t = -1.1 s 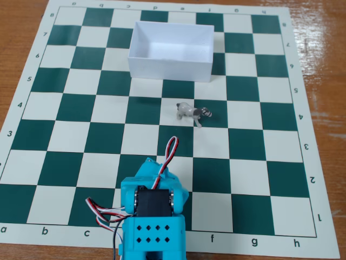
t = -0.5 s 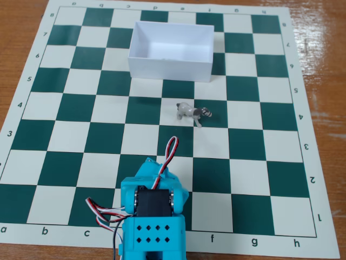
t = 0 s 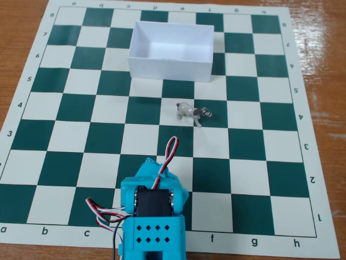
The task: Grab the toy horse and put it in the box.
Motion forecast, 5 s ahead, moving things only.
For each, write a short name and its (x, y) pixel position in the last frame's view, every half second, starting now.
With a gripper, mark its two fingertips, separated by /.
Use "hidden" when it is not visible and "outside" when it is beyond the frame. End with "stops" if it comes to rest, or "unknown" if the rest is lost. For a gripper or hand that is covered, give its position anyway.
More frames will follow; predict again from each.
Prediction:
gray toy horse: (192, 112) (192, 112) (192, 112) hidden hidden hidden (192, 112) (196, 102) hidden hidden hidden
gripper: outside outside outside (161, 211)/(177, 195) (169, 198)/(190, 186) (172, 197)/(192, 190) (167, 193)/(182, 186) (173, 177)/(174, 176) (183, 56)/(184, 54) (173, 83)/(174, 81) (169, 92)/(177, 77)

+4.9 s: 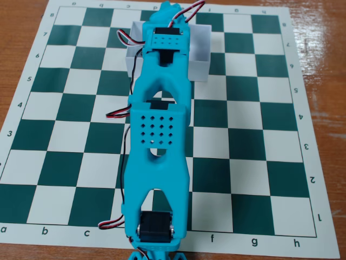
gripper: (170, 90)/(178, 73) (176, 107)/(176, 107) (157, 259)/(157, 259) outside outside outside stops

